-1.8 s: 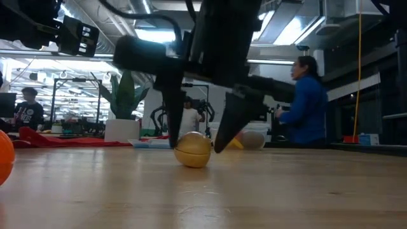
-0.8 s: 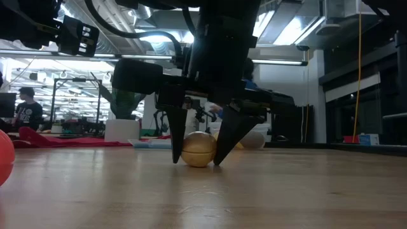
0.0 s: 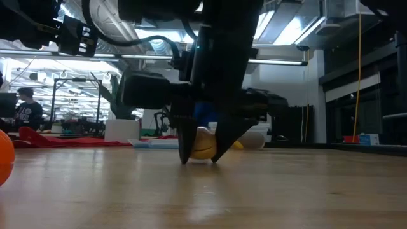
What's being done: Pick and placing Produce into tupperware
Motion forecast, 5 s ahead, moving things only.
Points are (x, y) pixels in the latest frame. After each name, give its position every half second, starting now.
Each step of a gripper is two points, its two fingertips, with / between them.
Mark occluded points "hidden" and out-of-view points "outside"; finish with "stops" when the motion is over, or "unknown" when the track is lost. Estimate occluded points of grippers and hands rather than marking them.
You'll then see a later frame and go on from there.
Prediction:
yellow toy onion: (202, 143) (198, 66) (228, 3) (233, 25) (237, 48) (241, 68) (245, 81) (242, 87) (238, 90) (231, 94) (233, 95)
robot's left gripper: (74, 42)/(36, 31) (74, 41)/(36, 30) (75, 39)/(37, 28) (76, 37)/(38, 26) (78, 37)/(41, 25) (95, 39)/(66, 30) stops
robot's right gripper: (189, 160)/(214, 159) (185, 80)/(206, 84) (212, 15)/(231, 22) (226, 34)/(245, 43) (228, 53)/(246, 59) (230, 78)/(245, 78) (239, 89)/(252, 87) (244, 93)/(256, 90) (232, 97)/(242, 96) (228, 100)/(236, 101) (231, 101)/(238, 102)

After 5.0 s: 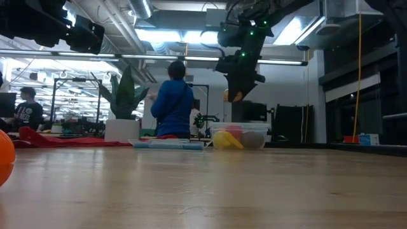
yellow toy onion: (233, 95) (241, 118) (247, 134) hidden hidden hidden hidden hidden hidden hidden hidden
robot's left gripper: (95, 41)/(67, 32) (95, 41)/(67, 31) (96, 42)/(68, 33) (97, 41)/(70, 32) (97, 42)/(70, 31) (99, 37)/(71, 28) (98, 38)/(71, 29) (89, 79)/(61, 71) (93, 72)/(58, 63) (92, 62)/(42, 44) (47, 45)/outside
robot's right gripper: (231, 101)/(238, 102) (241, 122)/(248, 123) (239, 131)/(251, 131) (227, 113)/(240, 115) (214, 63)/(226, 69) (240, 18)/(242, 37) (257, 29)/(252, 50) (248, 32)/(243, 53) (264, 21)/(250, 45) (275, 42)/(256, 62) (280, 49)/(259, 66)

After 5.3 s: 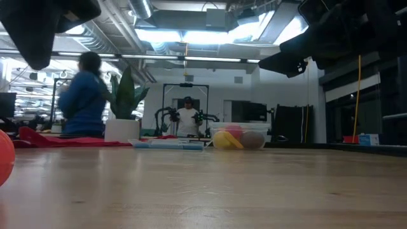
orange toy pepper: (3, 158) (3, 158) (3, 158) (3, 158) (3, 158) (3, 158) (3, 158) (5, 158) (12, 142) (39, 68) (117, 1)
robot's left gripper: (41, 66)/outside (67, 71)/outside (68, 72)/outside (76, 66)/outside (55, 114)/outside (18, 158)/outside (22, 184)/outside (21, 188)/outside (15, 184)/outside (65, 99)/(11, 85) (140, 8)/outside
robot's right gripper: (280, 49)/(259, 65) (280, 49)/(259, 65) (280, 48)/(259, 66) (280, 50)/(260, 68) (283, 59)/(263, 76) (283, 59)/(263, 77) (285, 65)/(265, 82) (286, 66)/(266, 84) (286, 67)/(266, 85) (286, 67)/(266, 85) (285, 62)/(265, 81)

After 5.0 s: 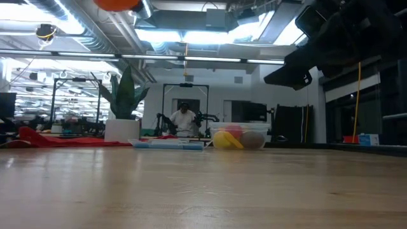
orange toy pepper: (117, 1) (134, 3) (151, 14) (174, 29) (185, 40) (187, 49) (185, 52) (182, 53) (179, 53) (190, 44) (205, 33)
robot's left gripper: (140, 8)/outside (159, 7)/outside (172, 22)/outside (194, 37)/(189, 18) (200, 45)/(197, 28) (205, 53)/(199, 33) (199, 66)/(191, 46) (199, 60)/(189, 37) (198, 62)/(188, 39) (200, 63)/(190, 39) (195, 55)/(182, 32)
robot's right gripper: (285, 62)/(265, 81) (291, 35)/(263, 61) (289, 37)/(262, 62) (287, 35)/(260, 57) (287, 32)/(260, 55) (244, 38)/(229, 40) (193, 49)/(182, 34) (179, 67)/(167, 49) (178, 65)/(171, 54) (178, 65)/(174, 58) (181, 55)/(180, 51)

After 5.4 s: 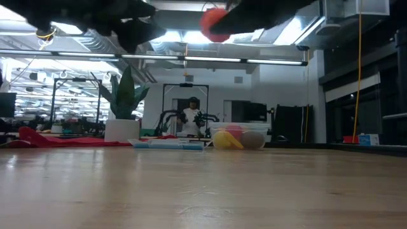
orange toy pepper: (217, 25) (256, 13) (263, 36) (260, 58) (246, 77) (236, 86) (225, 104) (222, 117) (221, 125) stops
robot's left gripper: (166, 33)/(155, 14) (144, 35)/(137, 19) (143, 44)/(141, 32) (144, 48)/(145, 38) (143, 57)/(142, 50) (142, 60)/(142, 52) (140, 65)/(140, 59) (138, 72)/(137, 67) (138, 72)/(137, 67) (138, 65)/(136, 59) (114, 29)/(91, 17)
robot's right gripper: (210, 35)/(210, 36) (246, 13)/(243, 21) (254, 34)/(255, 41) (251, 57)/(257, 60) (237, 76)/(242, 79) (233, 88)/(238, 91) (221, 105)/(227, 107) (218, 119)/(225, 121) (216, 120)/(225, 122) (211, 104)/(218, 109) (221, 22)/(210, 43)

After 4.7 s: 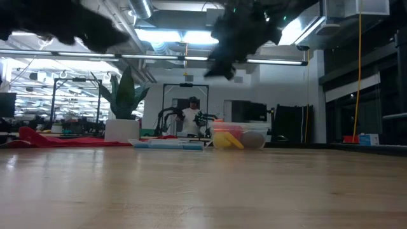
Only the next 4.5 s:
robot's left gripper: (132, 41)/(118, 31) (104, 29)/(80, 17) (112, 45)/(97, 37) (114, 46)/(100, 38) (114, 52)/(100, 44) stops
robot's right gripper: (207, 67)/(205, 81) (240, 21)/(231, 41) (298, 9)/(284, 28) (323, 19)/(306, 37) (322, 38)/(306, 53) (322, 40)/(306, 55) (336, 32)/(317, 47) (328, 49)/(312, 64) (324, 52)/(311, 66) (324, 52)/(311, 66)

